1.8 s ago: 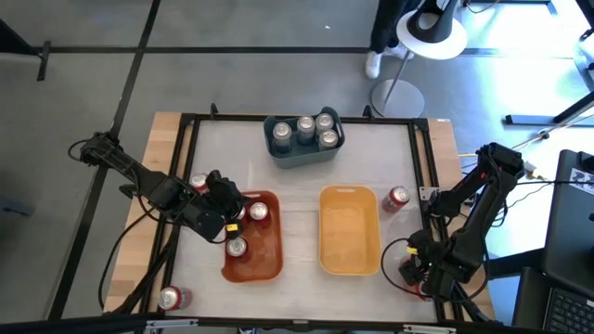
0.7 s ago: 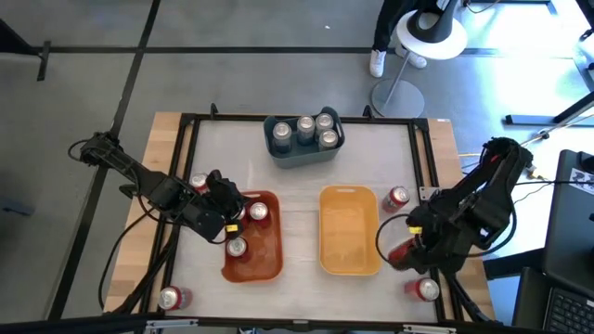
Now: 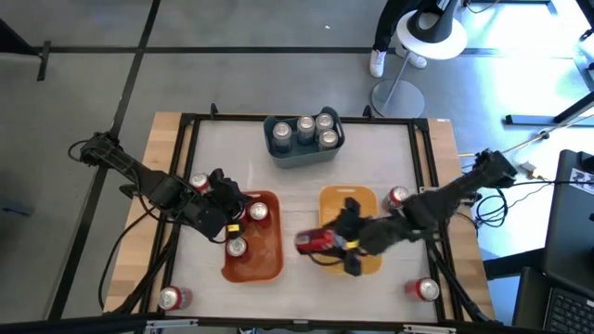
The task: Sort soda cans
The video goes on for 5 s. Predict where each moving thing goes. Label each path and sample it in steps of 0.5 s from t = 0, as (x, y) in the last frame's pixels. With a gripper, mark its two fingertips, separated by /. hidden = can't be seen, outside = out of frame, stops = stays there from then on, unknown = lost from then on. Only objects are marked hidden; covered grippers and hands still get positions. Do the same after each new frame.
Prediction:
red soda can: (316, 241) (287, 223) (284, 222) (282, 223) (275, 227) (269, 238) (268, 231) (268, 232) (267, 233) stops
robot's left gripper: (254, 197)/(254, 197) (269, 209)/(269, 209) (269, 219)/(269, 219) (270, 221)/(270, 221) (244, 213)/(244, 213) stops
robot's right gripper: (322, 249)/(323, 228) (292, 231)/(295, 210) (284, 229)/(285, 208) (273, 231)/(275, 210) (266, 239)/(267, 218) (260, 245)/(260, 226) (262, 239)/(263, 222) (262, 241)/(264, 222) (259, 240)/(262, 219) (277, 234)/(278, 210) (368, 190)/(381, 172)

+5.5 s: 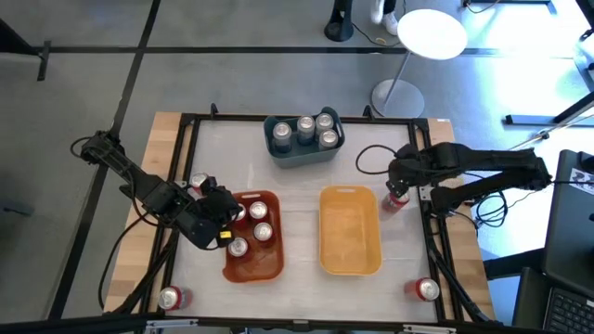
red soda can: (395, 199) (395, 199) hidden hidden hidden (396, 196) (398, 195) hidden hidden hidden (367, 182)
robot's right gripper: (396, 180)/(413, 167) (390, 195)/(406, 184) (391, 198)/(407, 187) (394, 196)/(410, 185) (395, 192)/(411, 181) (402, 189)/(419, 178) (397, 189)/(414, 179) (391, 193)/(408, 184) (390, 198)/(406, 187) (389, 186)/(402, 176) (368, 174)/(379, 164)

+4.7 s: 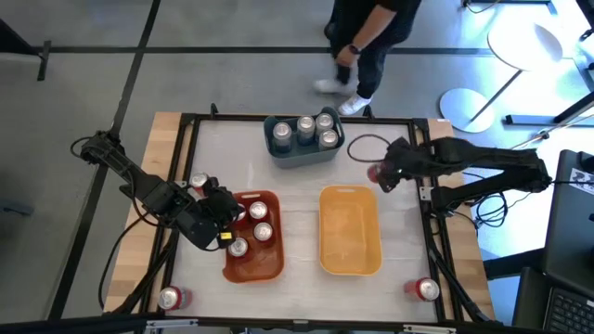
red soda can: (382, 173) (356, 188) hidden hidden hidden hidden (351, 214) stops
red soda can: (421, 289) (421, 289) (421, 289) (421, 289) (421, 289) (421, 289) (421, 290) (420, 290) (420, 290) (418, 293) (392, 300)
robot's right gripper: (383, 174)/(397, 164) (360, 192)/(369, 179) (355, 215)/(362, 200) (347, 219)/(354, 203) (346, 222)/(355, 200) (365, 226)/(375, 203) (404, 270)/(416, 247) (418, 293)/(432, 271) (417, 305)/(430, 284) (416, 306)/(428, 286) (405, 309)/(413, 293)

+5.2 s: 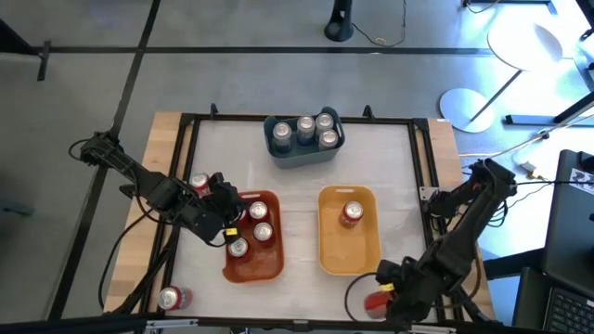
red soda can: (382, 303) (354, 257) hidden hidden hidden hidden hidden hidden hidden hidden hidden
red soda can: (203, 186) (203, 186) (203, 186) (203, 186) hidden hidden (203, 186) (203, 186) (203, 186) (213, 179) (238, 161)
robot's left gripper: (252, 204)/(252, 204) (252, 204)/(252, 204) (252, 204)/(252, 204) (251, 204)/(251, 204) (251, 200)/(253, 206) (208, 168)/(218, 182) (198, 155)/(211, 168) (194, 159)/(210, 177) (193, 171)/(209, 187) (201, 182)/(212, 195) (222, 154)/(234, 166)
robot's right gripper: (390, 315)/(396, 296) (352, 257)/(356, 237) (354, 250)/(356, 231) (361, 257)/(361, 238) (364, 254)/(364, 232) (355, 242)/(359, 219) (351, 239)/(355, 217) (351, 239)/(355, 217) (350, 240)/(354, 217) (352, 241)/(356, 218) (360, 251)/(365, 228)

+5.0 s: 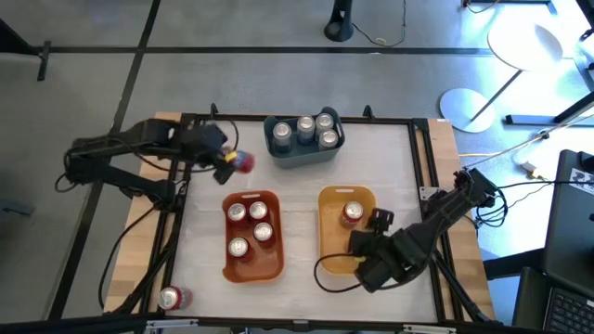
red soda can: (238, 161) (299, 181) (325, 202) (330, 214) (331, 218) stops
red soda can: (175, 298) (175, 298) (175, 298) (175, 298) (175, 298) (175, 298) (175, 298) (175, 298) (174, 298) (173, 299) (198, 287)
robot's left gripper: (222, 154)/(234, 166) (291, 176)/(297, 193) (316, 190)/(321, 209) (321, 201)/(325, 218) (323, 199)/(328, 220) (303, 198)/(308, 221) (233, 219)/(241, 244) (183, 275)/(192, 300) (170, 288)/(176, 313) (173, 287)/(178, 310) (188, 291)/(193, 311)
robot's right gripper: (360, 251)/(365, 228) (363, 248)/(368, 225) (363, 249)/(368, 227) (360, 250)/(365, 227) (358, 251)/(363, 228) (357, 249)/(362, 226) (356, 248)/(361, 226) (354, 251)/(360, 228) (347, 256)/(355, 233) stops

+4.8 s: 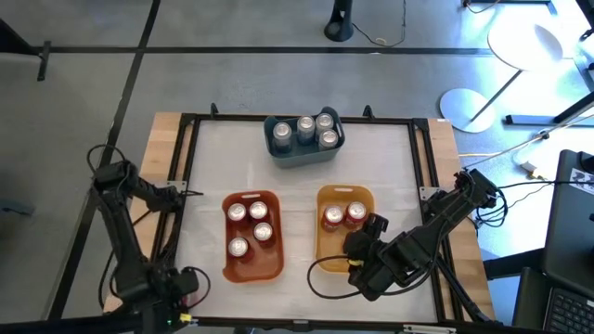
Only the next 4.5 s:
red soda can: (175, 300) (233, 268) (297, 229) (322, 230) (329, 236) stops
robot's left gripper: (179, 289)/(184, 309) (229, 269)/(233, 291) (292, 213)/(297, 232) (322, 221)/(325, 239) (328, 227)/(330, 247) (329, 228)/(331, 248) (331, 226)/(333, 248) (310, 213)/(311, 232) (256, 188)/(257, 189) (238, 181)/(238, 182)
robot's right gripper: (346, 257)/(354, 234) (354, 255)/(360, 233) (362, 245)/(369, 223) (360, 241)/(367, 219) (356, 245)/(363, 222) (353, 243)/(361, 220) (353, 242)/(360, 219) (351, 243)/(356, 219) (341, 226)/(342, 203) (346, 215)/(349, 196)

